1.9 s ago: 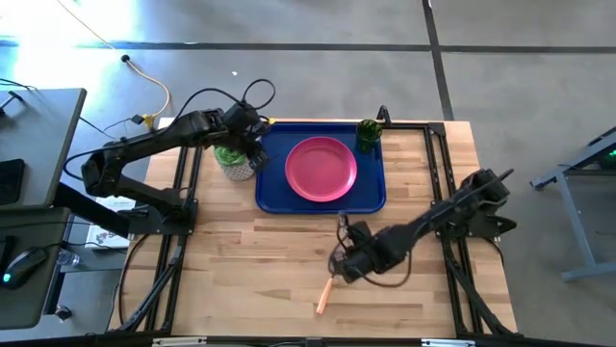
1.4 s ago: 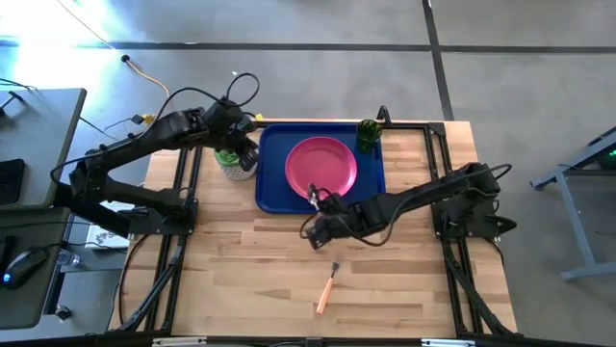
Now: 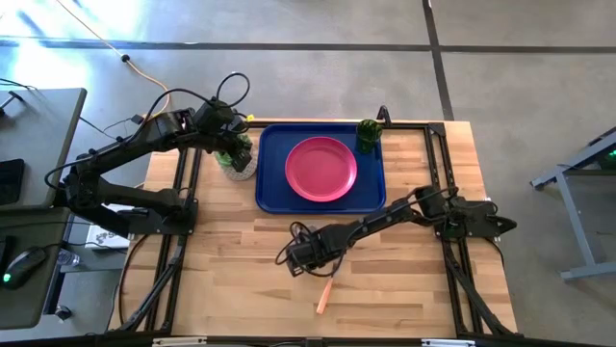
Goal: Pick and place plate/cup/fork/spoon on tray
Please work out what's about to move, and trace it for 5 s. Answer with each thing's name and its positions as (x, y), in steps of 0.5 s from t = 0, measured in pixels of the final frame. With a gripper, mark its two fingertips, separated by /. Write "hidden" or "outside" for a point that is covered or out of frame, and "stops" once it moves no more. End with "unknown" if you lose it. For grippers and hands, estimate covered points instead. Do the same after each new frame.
robot's left gripper: (249, 146)/(250, 147) (249, 146)/(250, 147) (249, 146)/(250, 147) (249, 145)/(250, 146) (248, 144)/(249, 145) (247, 145)/(251, 149) (257, 162)/(263, 164) (282, 173)/(287, 175) (303, 183)/(308, 184) (308, 205)/(314, 207) (304, 227)/(310, 228)
robot's right gripper: (310, 264)/(311, 263) (307, 267)/(308, 267) (309, 270)/(311, 270) (305, 269)/(312, 269) (311, 254)/(320, 253) (321, 218)/(330, 216) (357, 174)/(366, 170) (387, 152)/(395, 147) (393, 152)/(401, 145) stops

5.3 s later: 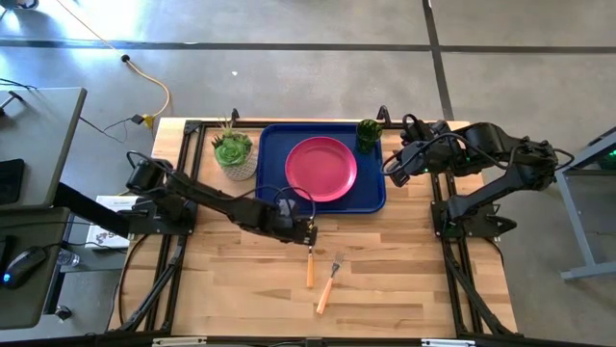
robot's left gripper: (299, 234)/(305, 235) (320, 233)/(323, 235) (329, 233)/(330, 233) (323, 223)/(324, 223) (319, 223)/(321, 225) (315, 231)/(321, 237) (305, 249)/(312, 253) (303, 257)/(310, 260) stops
robot's right gripper: (393, 152)/(401, 146) (393, 152)/(401, 146) (393, 153)/(401, 146) (392, 153)/(400, 147) (392, 154)/(400, 149) (389, 159)/(397, 155) (384, 163)/(392, 158) stops

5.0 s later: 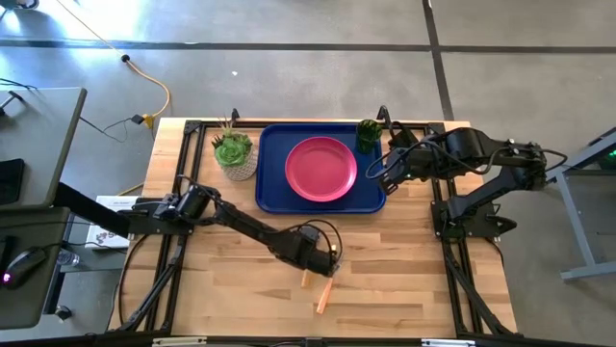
spoon with orange handle: (310, 257) (304, 254) (303, 254) (300, 248) (297, 242) (290, 201) (274, 181) (271, 173) stops
robot's left gripper: (306, 257)/(313, 260) (299, 253)/(302, 255) (300, 256)/(302, 257) (302, 258)/(304, 260) (297, 240)/(299, 242) (289, 201)/(291, 203) (272, 184)/(275, 185) (269, 177)/(272, 177) stops

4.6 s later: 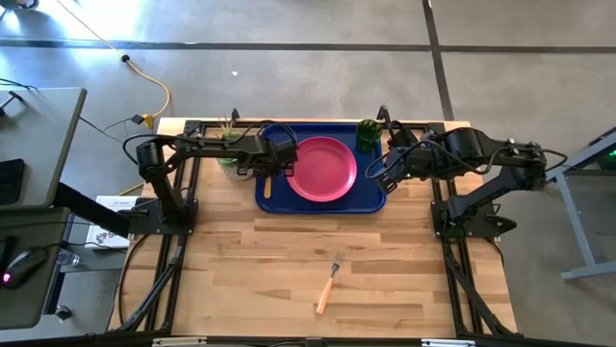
spoon with orange handle: (269, 169) (270, 169) (270, 169) (271, 169) (275, 169) (279, 176) stops
robot's left gripper: (268, 172)/(271, 172) (269, 173)/(272, 173) (269, 173)/(271, 173) (270, 174)/(273, 174) (274, 169)/(277, 169) (279, 179)/(281, 179) (278, 177)/(280, 177) (281, 180)/(284, 180) stops

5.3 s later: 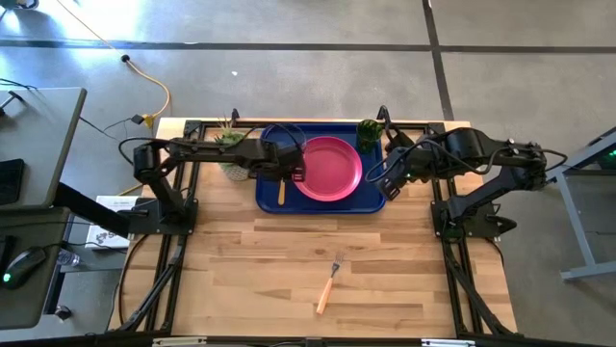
succulent in patterned pot: (235, 155) (235, 155) (235, 155) (233, 153) (230, 150) (227, 147) (224, 145) stops
robot's left gripper: (281, 176)/(287, 177) (279, 169)/(285, 170) (259, 166)/(264, 169) (252, 165)/(257, 169) (246, 165)/(250, 170) (239, 156)/(243, 160) (235, 154)/(240, 158) (240, 158)/(244, 163) (241, 171)/(245, 176) (241, 177)/(244, 183) (241, 180)/(244, 185)
robot's right gripper: (383, 172)/(390, 165) (378, 180)/(384, 174) (369, 171)/(376, 167) (365, 164)/(374, 162) (363, 158)/(372, 157) (364, 157)/(372, 155) (363, 159)/(372, 157) (352, 172)/(360, 171) (341, 214)/(350, 214) (336, 252)/(345, 253) (323, 272)/(332, 274)

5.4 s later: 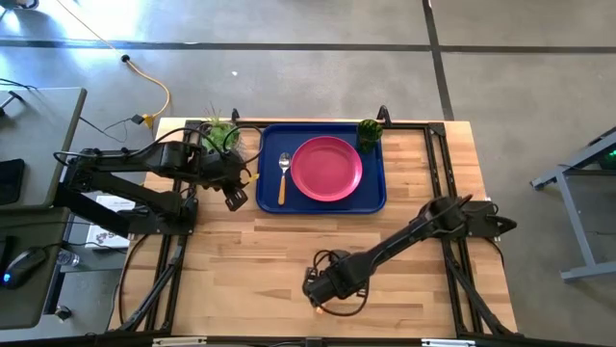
fork with peach handle: (330, 283) (330, 283) (329, 283) (329, 283) (308, 261) (286, 239) (288, 255) stops
robot's right gripper: (326, 286)/(334, 288) (325, 286)/(333, 288) (324, 288)/(332, 290) (328, 287)/(330, 287) (308, 269)/(309, 269) (284, 245)/(286, 245) (287, 262)/(289, 262) (292, 260)/(294, 260) (292, 261)/(294, 261) (291, 262)/(294, 262) (286, 259)/(292, 259)

